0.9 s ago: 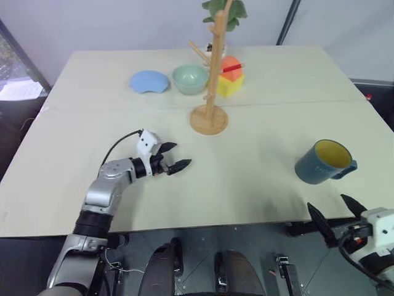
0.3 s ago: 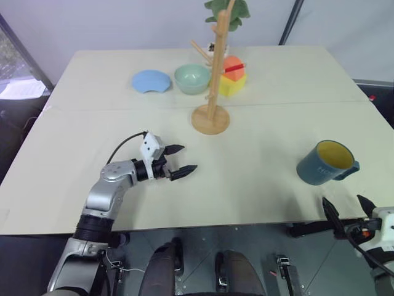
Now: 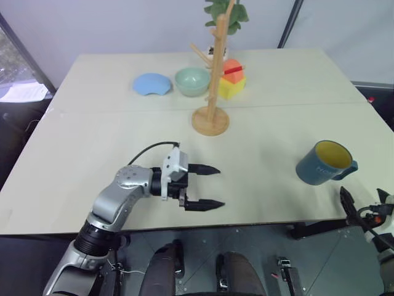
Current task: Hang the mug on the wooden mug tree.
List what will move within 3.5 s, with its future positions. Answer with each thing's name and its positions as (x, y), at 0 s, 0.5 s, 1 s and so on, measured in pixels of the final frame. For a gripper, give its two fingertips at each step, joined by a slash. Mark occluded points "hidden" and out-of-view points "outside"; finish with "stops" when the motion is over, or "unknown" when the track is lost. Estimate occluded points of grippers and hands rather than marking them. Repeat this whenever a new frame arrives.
blue mug with yellow interior: (326, 162) (326, 162) (325, 164) (298, 151) (255, 110) (233, 86) (225, 88) (218, 95)
left gripper: (221, 172)/(225, 204) (227, 173)/(231, 207) (227, 172)/(231, 206) (211, 156)/(219, 186) (183, 131)/(197, 156) (169, 121)/(186, 144) stops
right gripper: (342, 186)/(377, 188) (336, 178)/(371, 179) (335, 172)/(353, 171) (310, 148)/(317, 146) (266, 99)/(271, 96) (242, 73)/(246, 70) (232, 73)/(240, 68) (225, 81)/(241, 65)

